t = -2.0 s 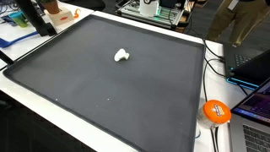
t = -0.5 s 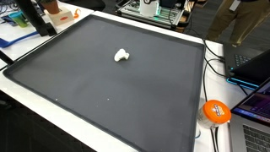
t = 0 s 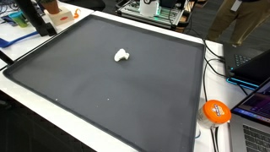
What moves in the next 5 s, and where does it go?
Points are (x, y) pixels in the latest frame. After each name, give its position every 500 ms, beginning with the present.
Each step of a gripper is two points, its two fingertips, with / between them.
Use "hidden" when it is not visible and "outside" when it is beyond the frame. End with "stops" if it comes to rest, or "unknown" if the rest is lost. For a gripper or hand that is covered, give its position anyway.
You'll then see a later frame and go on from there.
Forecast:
gripper: outside/(138, 0) (122, 13)/(139, 18) (116, 17)/(131, 24) (121, 26)/(136, 30) (121, 36)/(135, 40) (119, 43)/(132, 48) (121, 54)/(130, 58) (120, 56)/(129, 60) (121, 49)/(135, 56) (117, 49)/(129, 56) (122, 54)/(127, 57)

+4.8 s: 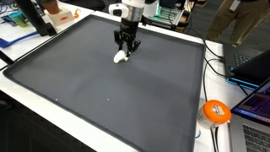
gripper: (120, 53)/(128, 57) (123, 55)/(125, 56) (123, 55)/(125, 56) (122, 45)/(132, 51) (122, 30)/(137, 37) (121, 25)/(137, 32) (123, 26)/(139, 33) (128, 27)/(145, 35) (114, 34)/(131, 43) (112, 34)/(129, 44) (107, 35)/(124, 46)

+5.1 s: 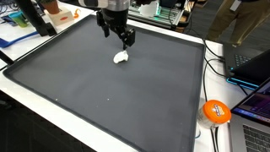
gripper: (107, 36)/(124, 48) (105, 41)/(121, 52) (100, 40)/(116, 50) (99, 42)/(113, 52) (102, 46)/(115, 57) (105, 46)/(116, 57) (106, 48)/(116, 60) (105, 51)/(113, 63) (107, 49)/(116, 59) (110, 51)/(119, 60) (113, 53)/(121, 62)

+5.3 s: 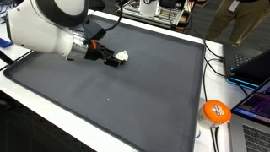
gripper: (113, 54)/(122, 63) (112, 54)/(121, 63) (100, 53)/(110, 64) (107, 40)/(118, 52) (112, 32)/(123, 43) (114, 34)/(124, 43) (122, 34)/(132, 41) (128, 30)/(139, 38) (121, 34)/(131, 41) (116, 36)/(127, 42) (117, 34)/(129, 38)

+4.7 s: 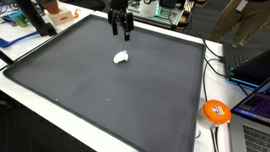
gripper: (116, 35)/(127, 41) (117, 33)/(130, 37) (121, 28)/(135, 31) (121, 28)/(135, 30) (108, 17)/(120, 23) (114, 15)/(126, 26) (122, 29)/(133, 42) (121, 32)/(132, 45) (122, 33)/(133, 48) (125, 40)/(134, 56) (119, 47)/(126, 63)

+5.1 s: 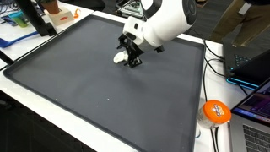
white lump of putty: (121, 57) (121, 56) (121, 55) (120, 54) (120, 54) (119, 53) (118, 51) (118, 52) (119, 53) stops
gripper: (118, 49)/(125, 64) (118, 50)/(121, 61) (120, 54)/(122, 57) (119, 55)/(119, 56) (118, 54)/(118, 55) (116, 47)/(118, 54) (113, 40)/(118, 52) (114, 38)/(120, 51) (119, 46)/(127, 58) (112, 30)/(125, 40) outside/(119, 10)

